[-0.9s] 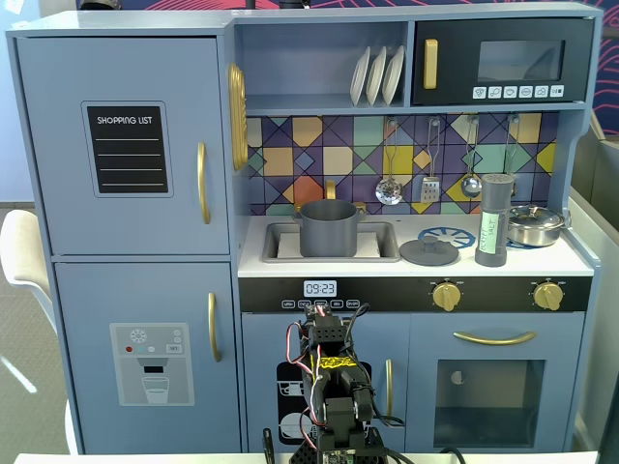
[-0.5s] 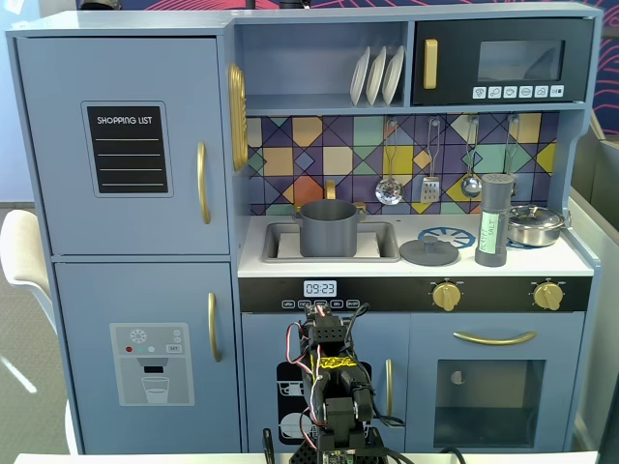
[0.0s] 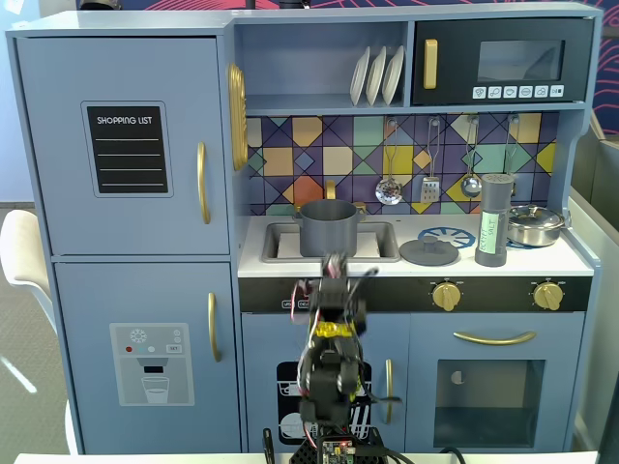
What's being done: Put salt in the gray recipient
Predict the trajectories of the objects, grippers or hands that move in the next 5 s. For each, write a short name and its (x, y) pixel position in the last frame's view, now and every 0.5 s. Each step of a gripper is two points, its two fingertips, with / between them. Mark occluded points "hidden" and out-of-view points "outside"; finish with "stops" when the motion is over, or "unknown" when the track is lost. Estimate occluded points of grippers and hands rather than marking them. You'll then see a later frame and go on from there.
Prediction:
gray salt shaker with green label: (493, 220) (493, 220) (493, 220) (493, 220) (494, 219) (476, 206) (384, 170) (311, 155) (299, 159) (290, 150) (297, 152)
black robot gripper: (339, 256)/(331, 256) (405, 242)/(386, 238) (472, 227)/(441, 220) (513, 218)/(476, 209) (513, 215)/(481, 208) (495, 204)/(464, 196) (396, 178)/(378, 158) (311, 168)/(323, 140) (292, 168)/(312, 144) (283, 156)/(304, 131) (289, 159)/(310, 135)

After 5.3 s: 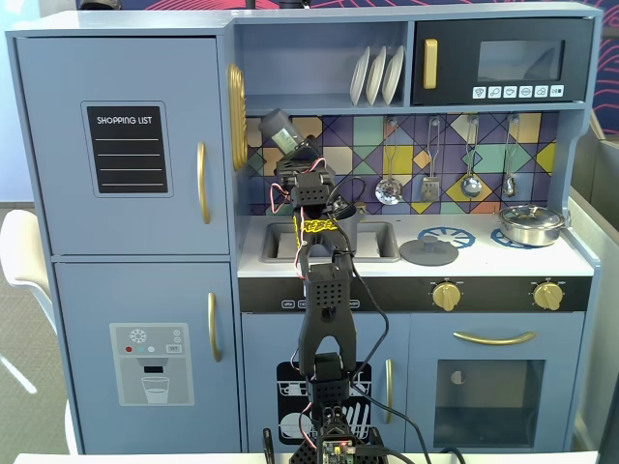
gray salt shaker with green label: (301, 154) (308, 172) (314, 176) (375, 181) (435, 186) (475, 202) (486, 214) (491, 220) stops
black robot gripper: (292, 160)/(313, 137) (299, 181)/(320, 160) (305, 185)/(328, 162) (377, 186)/(379, 169) (450, 188)/(429, 175) (497, 197)/(463, 191) (508, 210)/(474, 203) (514, 217)/(478, 209) (480, 222)/(447, 215) (391, 238)/(375, 235) (333, 273)/(326, 273)

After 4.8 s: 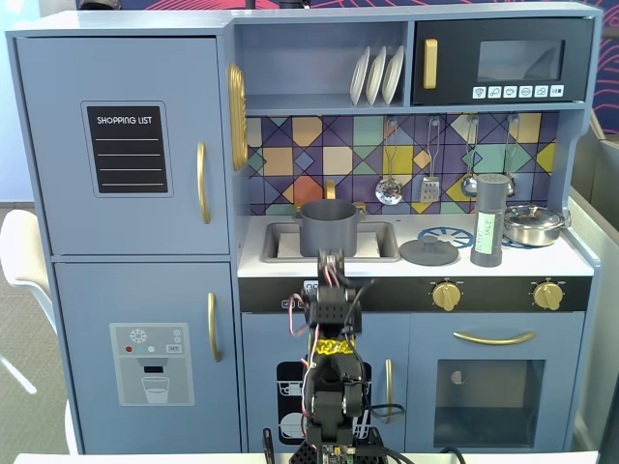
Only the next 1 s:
black robot gripper: (336, 251)/(328, 251) (329, 304)/(323, 304) (329, 304)/(323, 304)

